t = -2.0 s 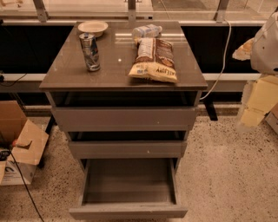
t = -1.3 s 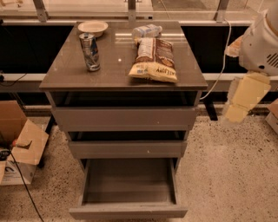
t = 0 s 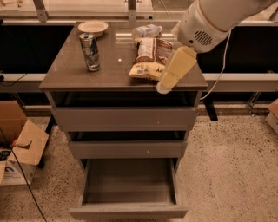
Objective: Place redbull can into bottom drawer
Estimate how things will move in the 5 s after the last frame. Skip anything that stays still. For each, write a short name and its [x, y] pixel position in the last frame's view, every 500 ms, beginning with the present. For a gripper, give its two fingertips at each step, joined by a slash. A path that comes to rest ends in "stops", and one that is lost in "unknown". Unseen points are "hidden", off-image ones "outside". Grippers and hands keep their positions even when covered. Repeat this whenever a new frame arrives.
robot gripper with yellow fingers: [162, 91]/[171, 32] [151, 86]/[159, 33] [141, 81]/[147, 33] [140, 81]/[146, 34] [129, 81]/[139, 38] [117, 80]/[131, 40] [109, 78]/[126, 39] [103, 74]/[118, 37] [96, 70]/[109, 35] [87, 66]/[97, 33] [79, 62]/[87, 32]

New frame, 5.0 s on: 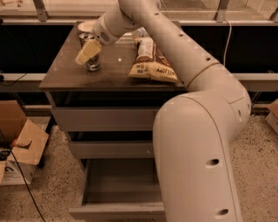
Red Bull can: [90, 52] [87, 53] [92, 53] [103, 57] [119, 69] [132, 98] [145, 127] [145, 139] [146, 151] [146, 157] [145, 159]
robot gripper with yellow fingers: [79, 62]/[87, 32] [78, 55]/[83, 39] [84, 53]/[88, 41] [95, 58]/[100, 43] [110, 70]/[116, 50] [122, 100]/[128, 82] [134, 129]/[140, 113] [136, 140]/[141, 126] [139, 150]/[143, 138] [139, 155]/[144, 144] [138, 157]/[143, 147]

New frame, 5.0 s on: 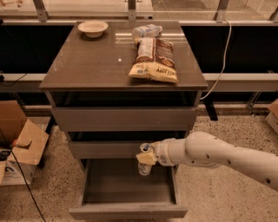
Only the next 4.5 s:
Red Bull can: [145, 159] [144, 166] [145, 170] [145, 173] [145, 176] [146, 178] [147, 180] [149, 181] [149, 184] [149, 185]
robot gripper with yellow fingers: [138, 157]/[143, 147] [137, 165]/[142, 155] [138, 169]/[143, 160] [139, 172]/[144, 163] [140, 174]/[145, 166] [141, 176]/[146, 169] [141, 178]/[147, 170] [143, 180]/[150, 173] [143, 182]/[152, 176] [141, 184]/[156, 175]

